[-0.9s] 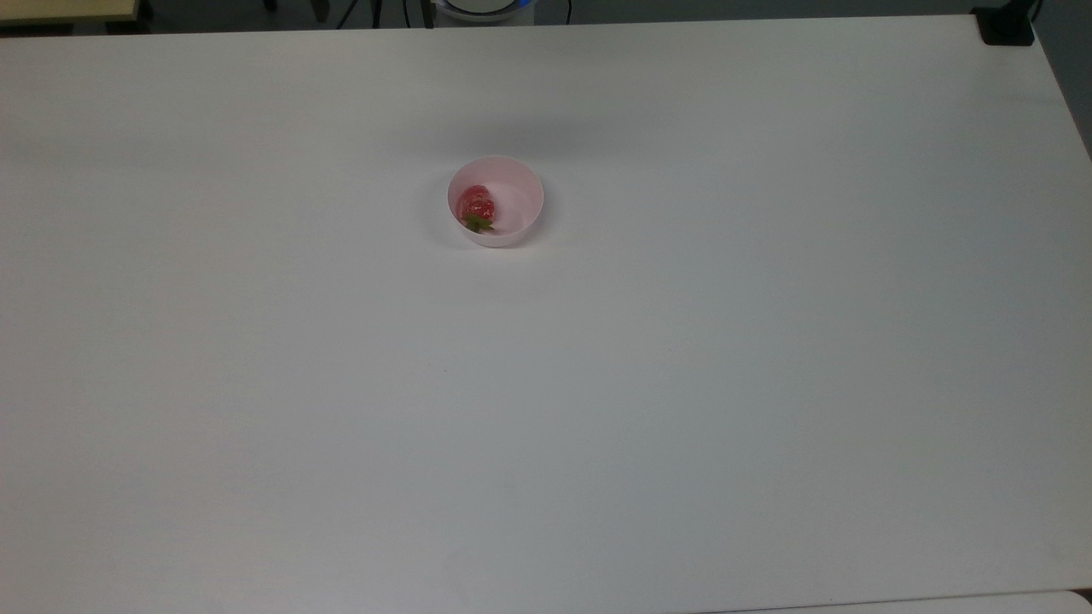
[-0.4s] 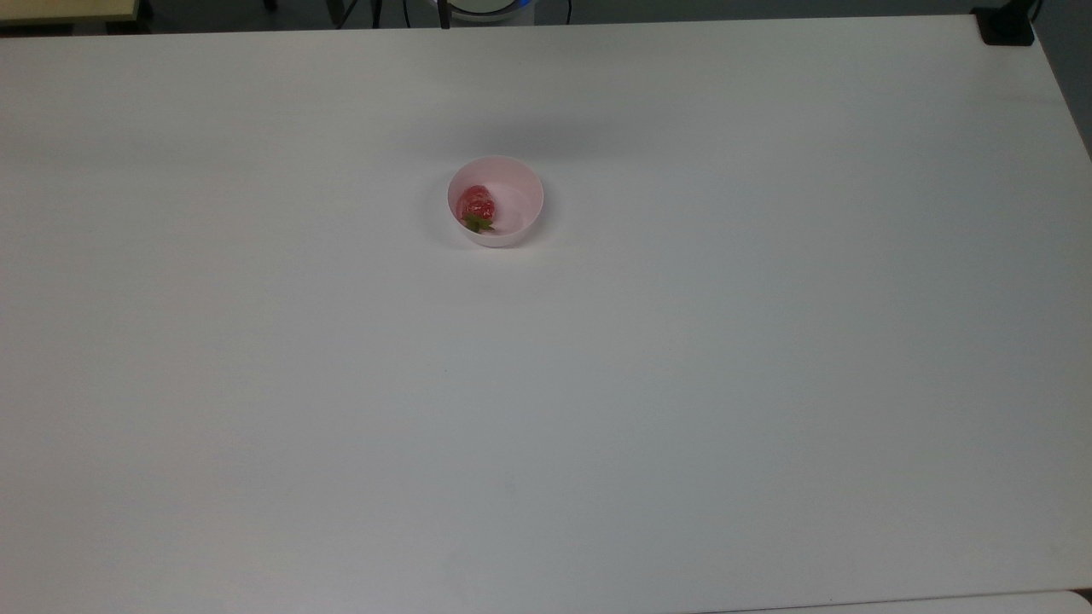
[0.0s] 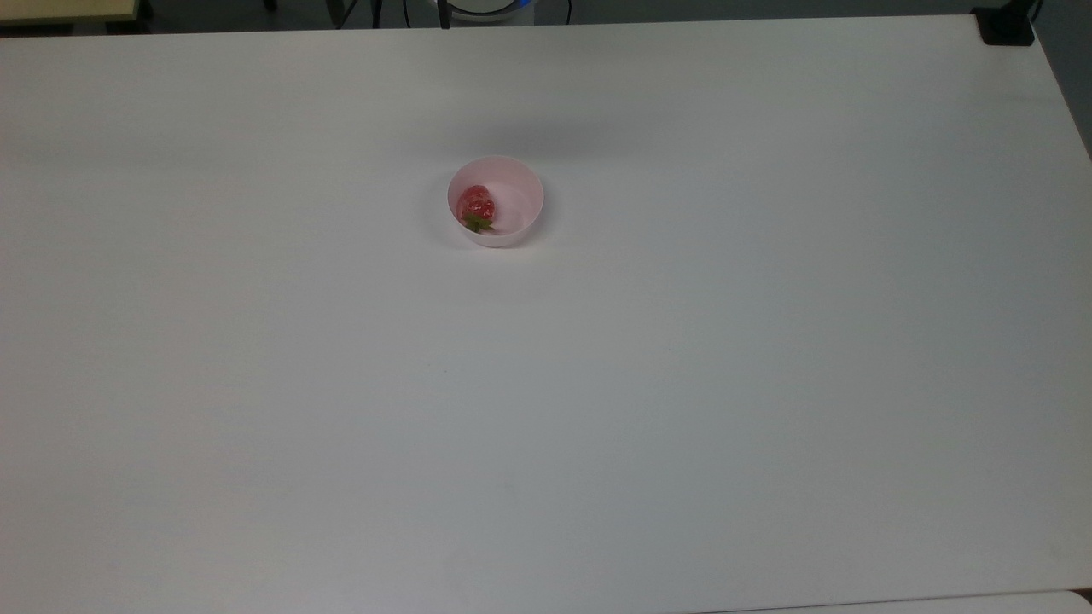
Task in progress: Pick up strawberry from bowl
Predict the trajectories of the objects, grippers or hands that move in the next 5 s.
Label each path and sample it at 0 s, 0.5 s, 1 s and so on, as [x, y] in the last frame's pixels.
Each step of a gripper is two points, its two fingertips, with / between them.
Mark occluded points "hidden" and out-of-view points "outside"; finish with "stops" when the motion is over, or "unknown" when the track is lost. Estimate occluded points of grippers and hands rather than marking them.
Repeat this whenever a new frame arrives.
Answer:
red strawberry: [476, 210] [476, 210] [476, 210] [476, 210] [476, 210] [483, 210] [492, 208] [500, 207] stops
gripper: [349, 30]/[444, 28] [350, 32]/[445, 29] [389, 98]/[470, 75] [447, 174]/[519, 169] [460, 186]/[513, 193] [453, 201]/[517, 209] [462, 203]/[526, 211] [477, 203]/[542, 211] [493, 201]/[550, 211] [492, 203]/[548, 214] [486, 208]/[543, 218]

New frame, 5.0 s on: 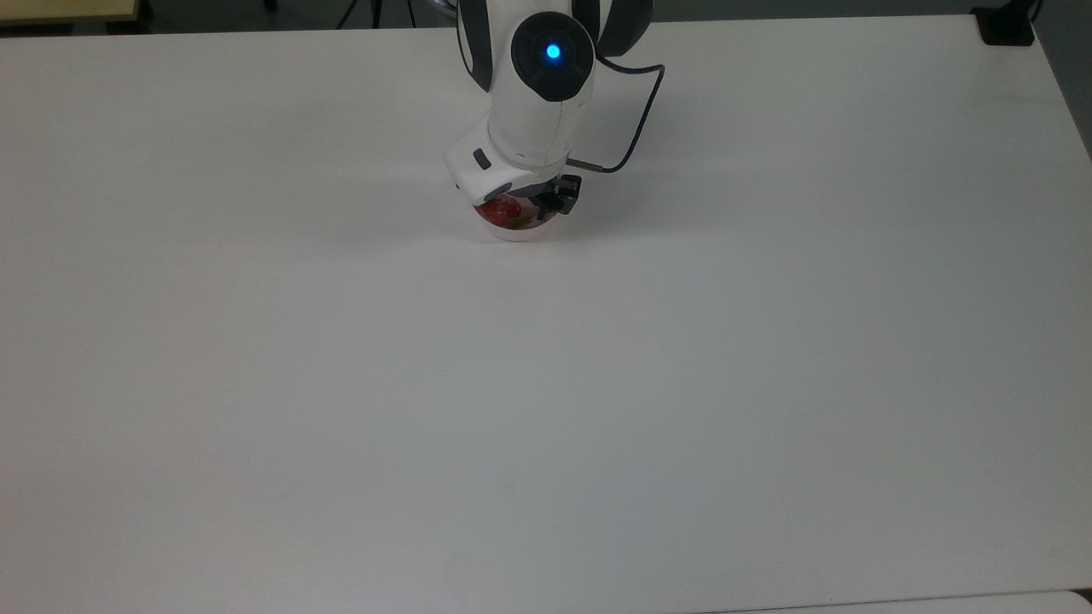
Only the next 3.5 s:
red strawberry: [507, 211] [513, 208] [512, 202] [432, 138] [256, 200] [162, 224] [132, 231] [136, 232]
gripper: [486, 207]/[543, 218] [501, 215]/[531, 221] [497, 203]/[528, 209] [419, 147]/[454, 150] [278, 159]/[312, 161] [253, 161]/[309, 167] [243, 140]/[319, 152] [255, 56]/[341, 72]

